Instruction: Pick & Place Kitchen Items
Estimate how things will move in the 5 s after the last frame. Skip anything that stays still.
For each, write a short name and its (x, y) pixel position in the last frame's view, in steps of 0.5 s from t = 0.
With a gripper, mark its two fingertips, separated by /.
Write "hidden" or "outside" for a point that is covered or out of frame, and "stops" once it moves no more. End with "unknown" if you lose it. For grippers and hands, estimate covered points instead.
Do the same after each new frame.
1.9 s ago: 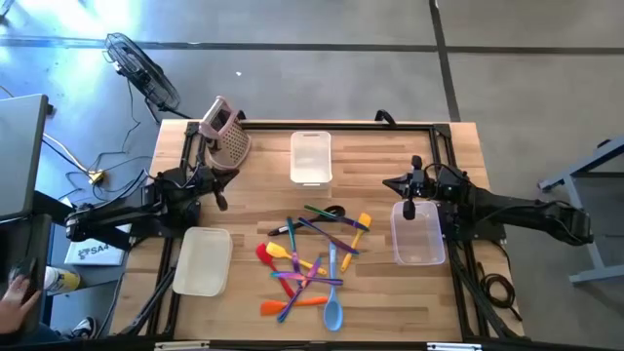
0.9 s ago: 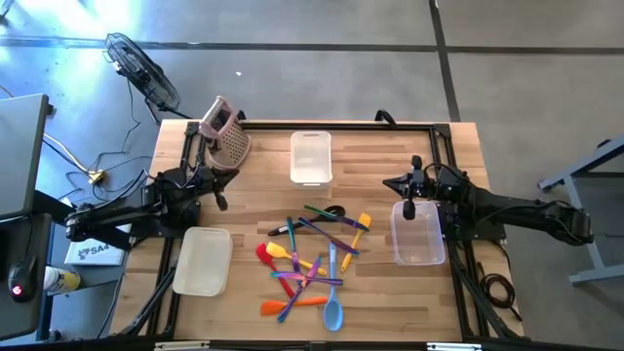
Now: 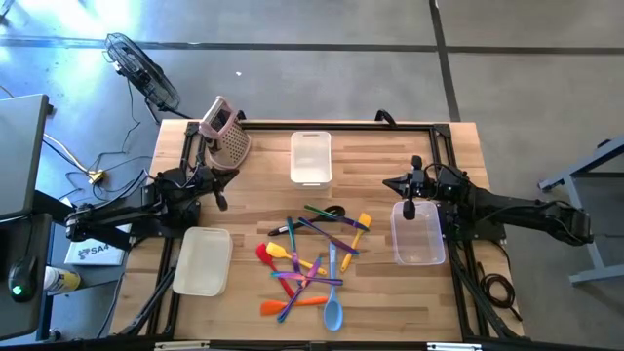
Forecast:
robot's left gripper: (240, 171)/(240, 171) (240, 171)/(240, 171) (241, 171)/(241, 171) (233, 176)/(233, 176) (249, 183)/(249, 183) (298, 218)/(292, 225) (295, 223)/(289, 231) (279, 212)/(280, 220) (277, 211)/(278, 220) (261, 245)/(262, 256) (251, 262)/(253, 274)
robot's right gripper: (382, 182)/(382, 182) (382, 182)/(382, 182) (382, 182)/(382, 182) (386, 193)/(386, 192) (370, 189)/(370, 189) (350, 226)/(349, 217) (342, 228)/(342, 215) (342, 238)/(342, 225) (337, 253)/(336, 239) (330, 280)/(328, 266) (328, 290)/(327, 277)

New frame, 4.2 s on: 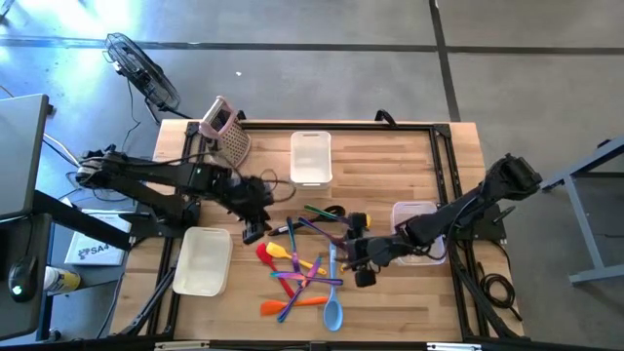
robot's left gripper: (270, 223)/(271, 232) (256, 253)/(258, 264) (253, 264)/(255, 275) (254, 264)/(256, 275) (254, 263)/(257, 275) (254, 263)/(257, 275) (254, 264)/(256, 275) (254, 264)/(256, 275) (255, 261)/(257, 273) (266, 268)/(263, 280) (275, 275)/(271, 285)
robot's right gripper: (334, 261)/(332, 248) (330, 284)/(329, 270) (327, 290)/(326, 277) (325, 288)/(324, 275) (326, 288)/(325, 275) (325, 286)/(325, 275) (325, 284)/(324, 281) stops

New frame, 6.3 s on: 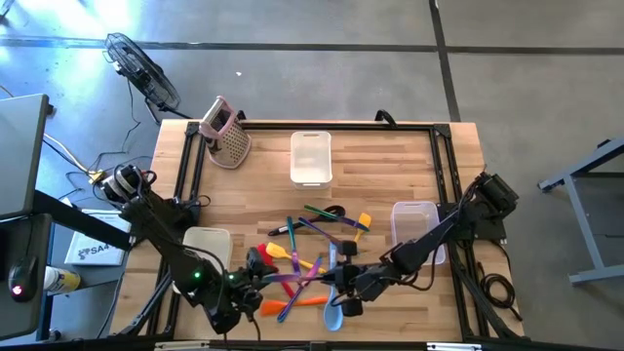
iridescent table knife: (297, 278) (298, 275) (298, 273) (298, 271) (297, 271) (303, 268) (300, 229) (290, 168) hidden hidden hidden
robot's left gripper: (279, 272)/(275, 280) (281, 273)/(278, 281) (286, 264)/(283, 274) (284, 265)/(284, 268) (284, 268)/(284, 268) (284, 268)/(284, 268) (288, 224)/(288, 224) (284, 168)/(284, 168) (291, 150)/(291, 150) (299, 152)/(299, 152) (306, 155)/(306, 155)
robot's right gripper: (322, 281)/(322, 277) (322, 280)/(322, 277) (322, 279)/(322, 275) (320, 278)/(320, 274) (318, 278)/(318, 274) (315, 270)/(315, 257) (342, 258)/(346, 246) (358, 277)/(361, 265) (359, 270)/(363, 258) stops

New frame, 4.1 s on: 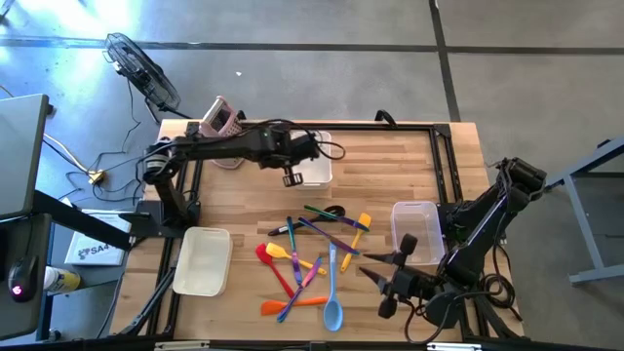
robot's left gripper: (295, 153)/(295, 153) (299, 150)/(299, 150) (306, 155)/(306, 155) (306, 160)/(306, 161) (305, 162)/(306, 167) (301, 154)/(303, 163) (281, 195)/(283, 204) (267, 236)/(268, 246) (259, 275)/(262, 285) (279, 291)/(287, 297) (293, 303)/(301, 309)
robot's right gripper: (360, 267)/(364, 256) (360, 268)/(364, 257) (359, 274)/(362, 262) (360, 274)/(363, 263) (360, 274)/(363, 262) (360, 273)/(363, 262) (359, 273)/(361, 262) (355, 267)/(357, 256) (351, 263)/(352, 251) (358, 257)/(357, 245) (375, 271)/(372, 260)

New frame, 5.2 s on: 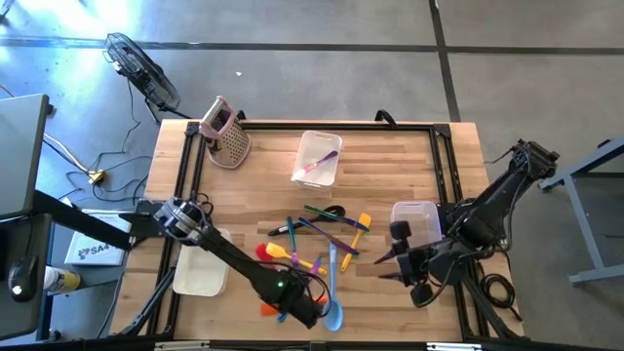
iridescent table knife: (300, 289) (300, 289) (300, 289) (300, 289) (300, 289) (298, 287) (295, 287) (291, 287) (288, 288) (275, 296) (270, 298)
robot's left gripper: (290, 303)/(298, 308) (284, 306)/(293, 311) (285, 308)/(291, 312) (282, 308)/(289, 311) (280, 307)/(286, 311) (280, 307)/(282, 308) (281, 308)/(281, 308) (283, 308)/(283, 308) (284, 308)/(284, 308) (286, 306)/(288, 307) (286, 302)/(292, 306)

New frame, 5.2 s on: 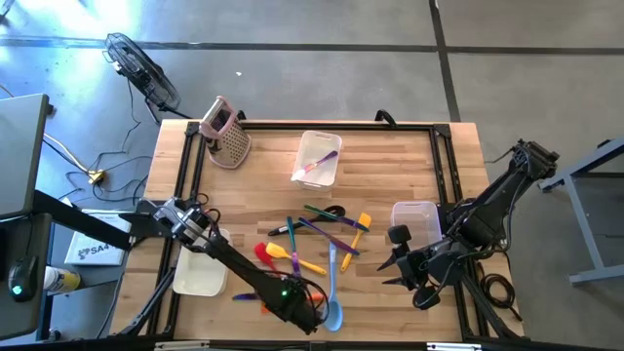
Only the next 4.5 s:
robot's left gripper: (287, 299)/(293, 303) (287, 301)/(293, 305) (295, 305)/(301, 310) (299, 304)/(304, 309) (283, 283)/(287, 291) (282, 287)/(282, 295) (260, 314)/(258, 324) (265, 290)/(264, 296) (261, 238)/(261, 239) (272, 220)/(271, 225)
robot's right gripper: (383, 283)/(378, 272) (383, 283)/(378, 272) (383, 282)/(379, 271) (386, 279)/(381, 268) (373, 277)/(369, 266) (352, 284)/(349, 274) (336, 274)/(338, 266) (332, 270)/(335, 261) (321, 250)/(325, 241) (317, 246)/(320, 237)

